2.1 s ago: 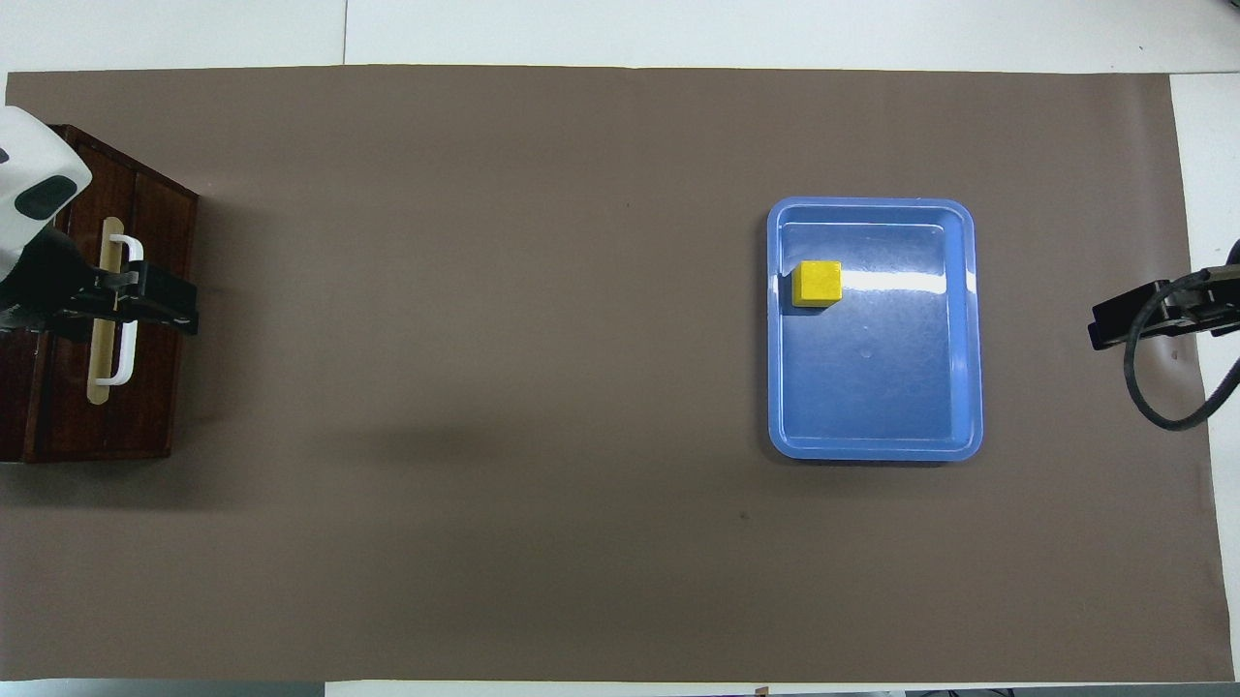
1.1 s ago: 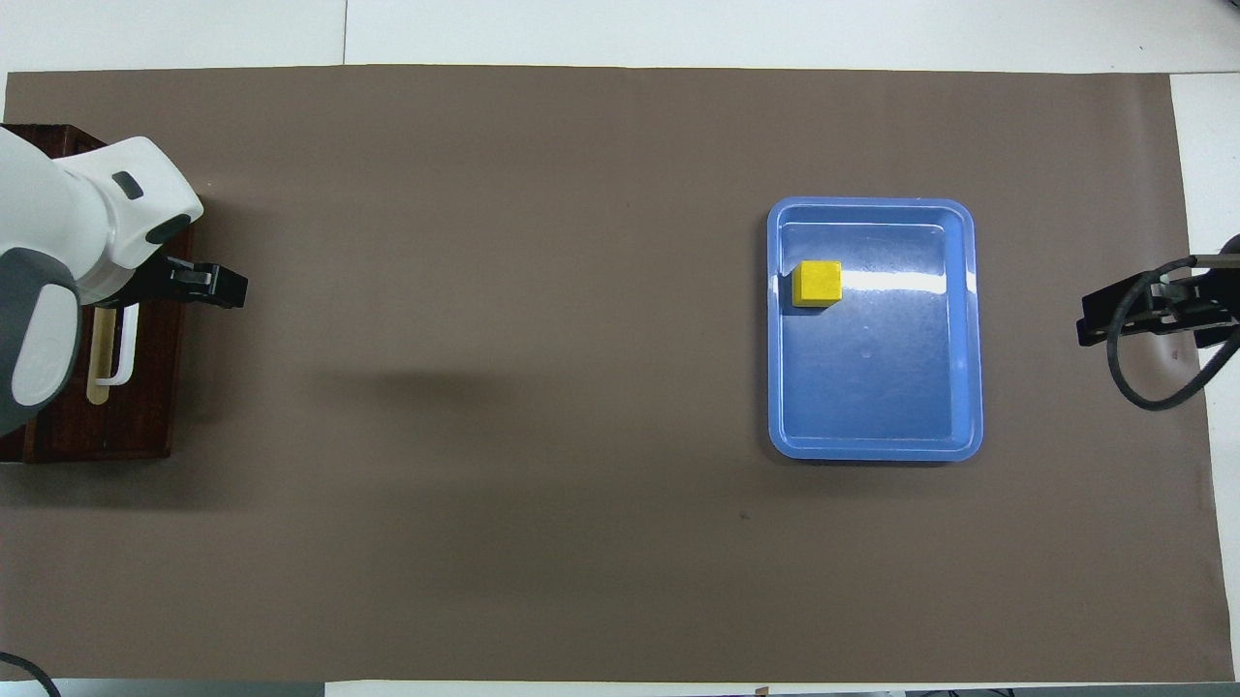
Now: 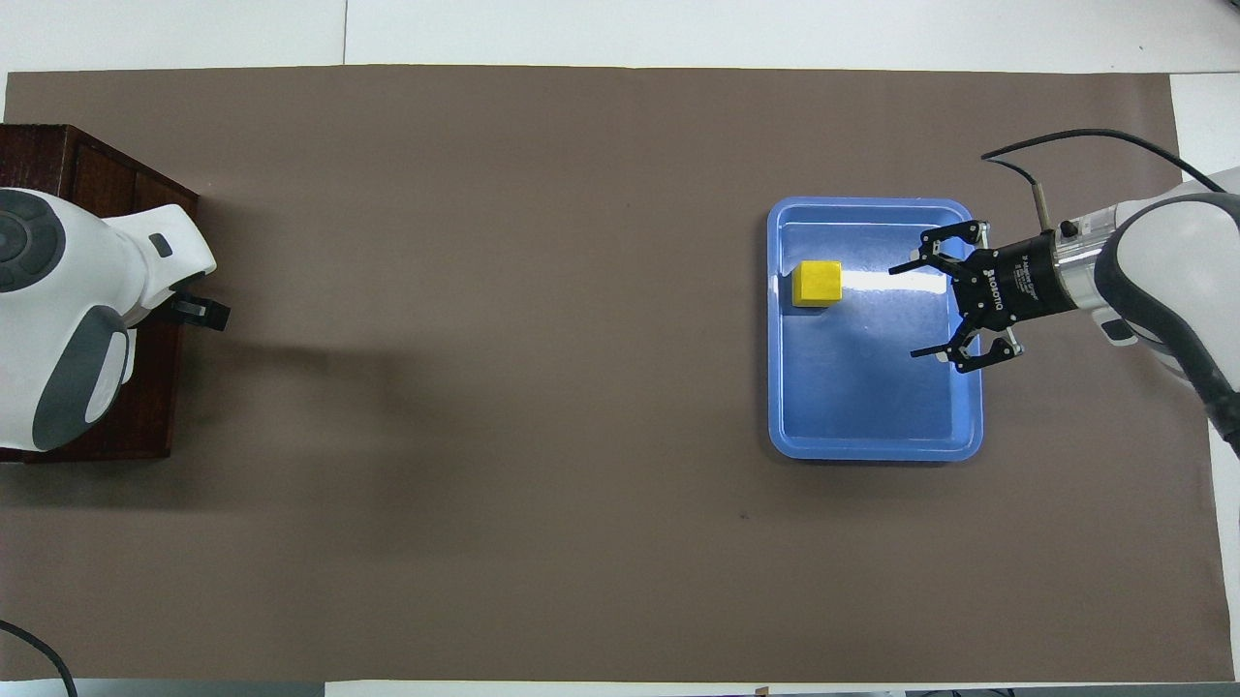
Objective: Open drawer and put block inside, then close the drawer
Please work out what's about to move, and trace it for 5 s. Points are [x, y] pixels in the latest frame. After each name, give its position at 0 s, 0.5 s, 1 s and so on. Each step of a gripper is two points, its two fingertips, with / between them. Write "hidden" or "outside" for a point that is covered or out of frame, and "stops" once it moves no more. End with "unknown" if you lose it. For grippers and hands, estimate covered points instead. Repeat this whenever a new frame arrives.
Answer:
yellow block: [816, 283] [816, 283] [816, 283] [816, 283] [816, 283] [816, 278] [811, 268] [695, 247] [626, 257] [608, 261] [608, 259]
wooden drawer with white handle: [89, 304] [100, 304] [152, 305] [174, 312] stops
robot's left gripper: [201, 316]/[113, 295] [212, 322]/[128, 301] [360, 324]/[281, 311] [379, 324]/[298, 318] [428, 268]/[350, 313] [462, 265]/[425, 347] [484, 248]/[475, 335] [507, 238]/[514, 323] [527, 226]/[544, 310] [579, 218]/[598, 304] [588, 222]/[607, 305]
robot's right gripper: [912, 349]/[892, 274] [877, 322]/[865, 251] [851, 317]/[843, 249] [840, 315]/[833, 248] [838, 314]/[832, 247] [820, 306]/[816, 263] [816, 284]/[813, 244] [696, 270]/[691, 220] [630, 283]/[627, 232] [611, 288]/[608, 238] [614, 287]/[611, 236]

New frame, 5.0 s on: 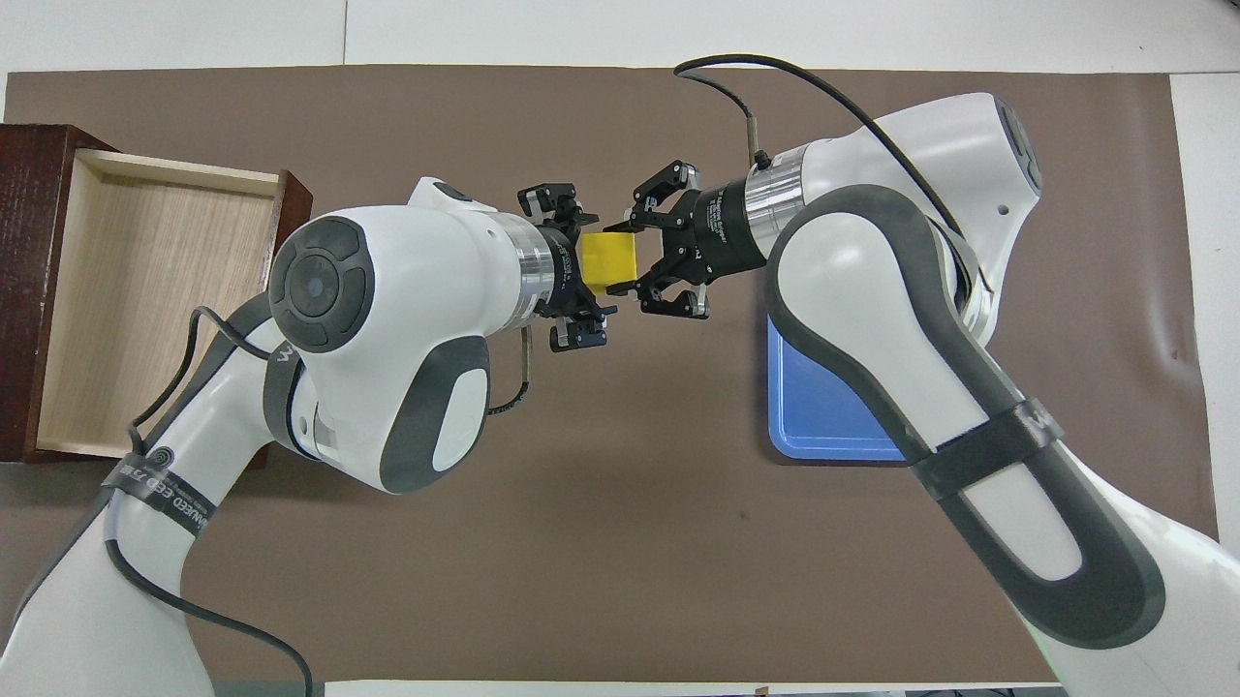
yellow block: [608, 259] [610, 259] [608, 258] [556, 253] [419, 272] [290, 286] [196, 303] [159, 340] [150, 361] [160, 364] [161, 364]
robot's left gripper: [588, 222]/[607, 305] [595, 237]/[607, 291] [597, 240]/[606, 290] [556, 231]/[564, 282] [410, 242]/[415, 297] [274, 261]/[274, 316] [173, 268]/[170, 322] [149, 315]/[143, 367] [140, 338]/[133, 387] [142, 339]/[133, 398] [216, 284]/[199, 373]
robot's right gripper: [614, 286]/[611, 236] [617, 287]/[613, 237] [628, 291]/[626, 212] [653, 287]/[650, 201] [844, 277]/[812, 188] [1040, 309]/[952, 264] [1196, 302]/[1080, 308] [1180, 298]/[1071, 301] [1182, 321]/[1074, 319] [1194, 317]/[1086, 319] [1193, 317]/[1086, 319]

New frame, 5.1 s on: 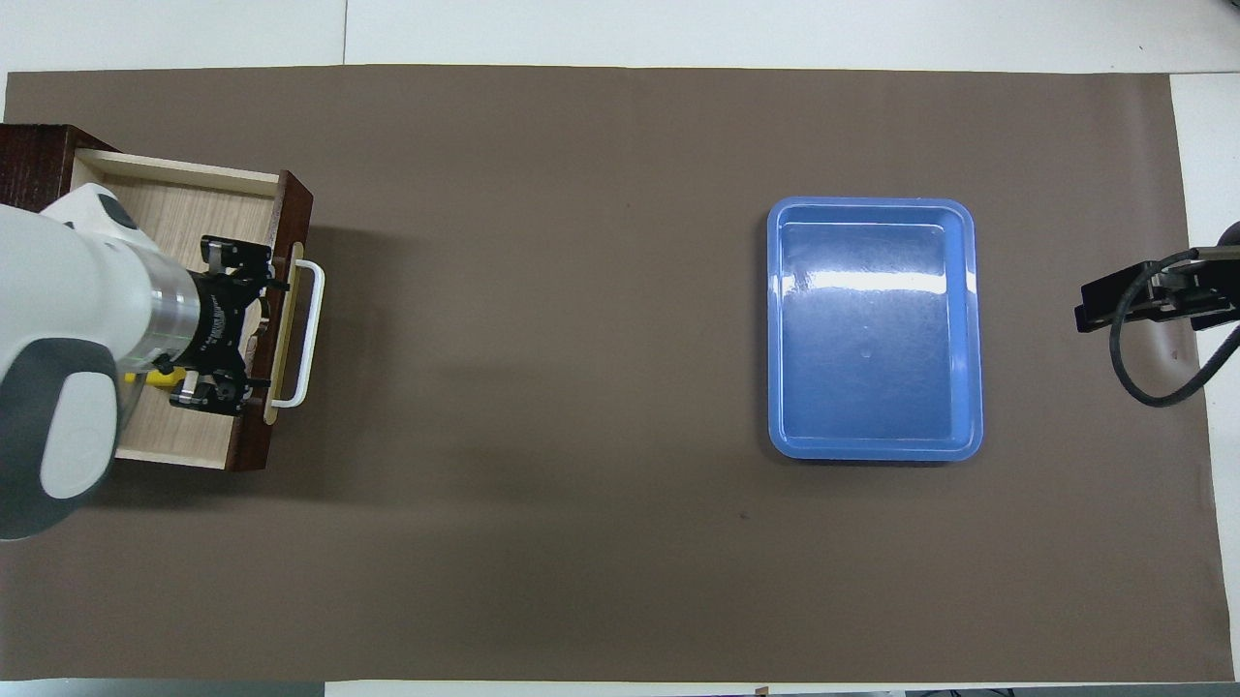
wooden drawer with white handle: [174, 312] [174, 312] [167, 308] [140, 304] [101, 304] [91, 304] stops
robot's left gripper: [278, 290]/[260, 378] [336, 299]/[318, 377] [279, 275]/[262, 353] [200, 259]/[182, 340] [119, 265]/[94, 345] [79, 270]/[55, 351] [151, 248]/[126, 332] [231, 275]/[169, 346] [226, 340]/[129, 377] [199, 332]/[95, 359] [201, 330]/[98, 353]

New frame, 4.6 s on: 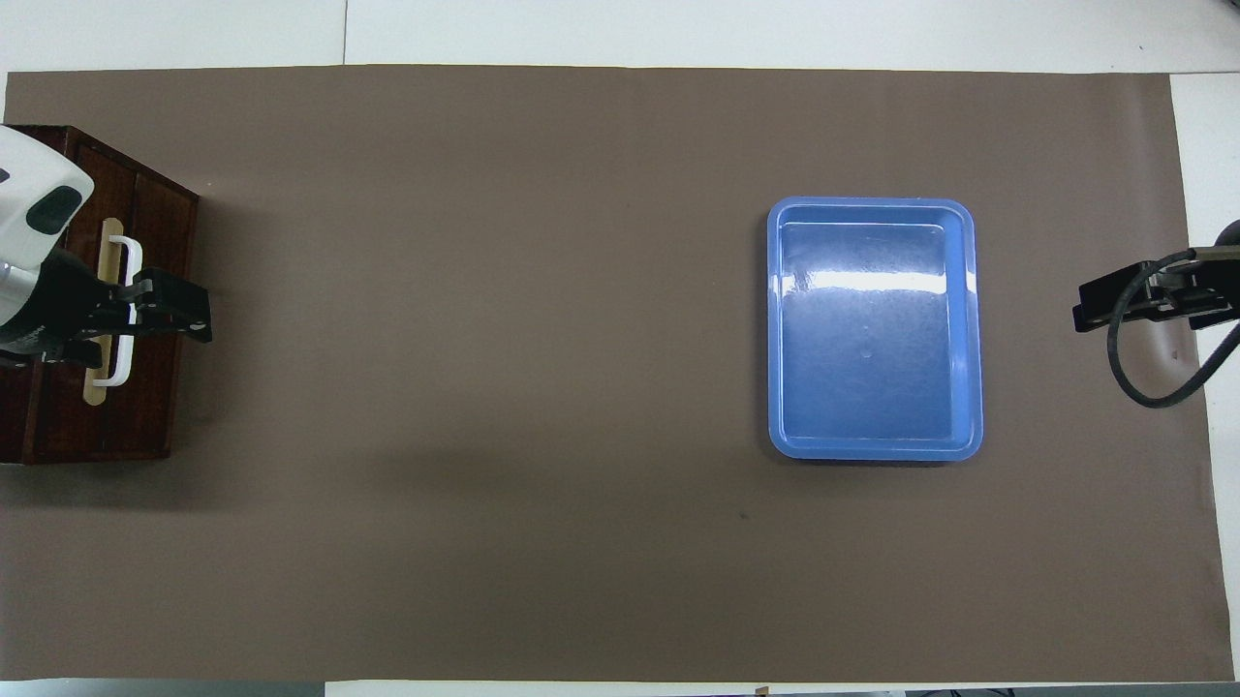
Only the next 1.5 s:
robot's left gripper: [201, 333]/[97, 358] [201, 327]/[98, 349] [180, 315]/[75, 330] unknown

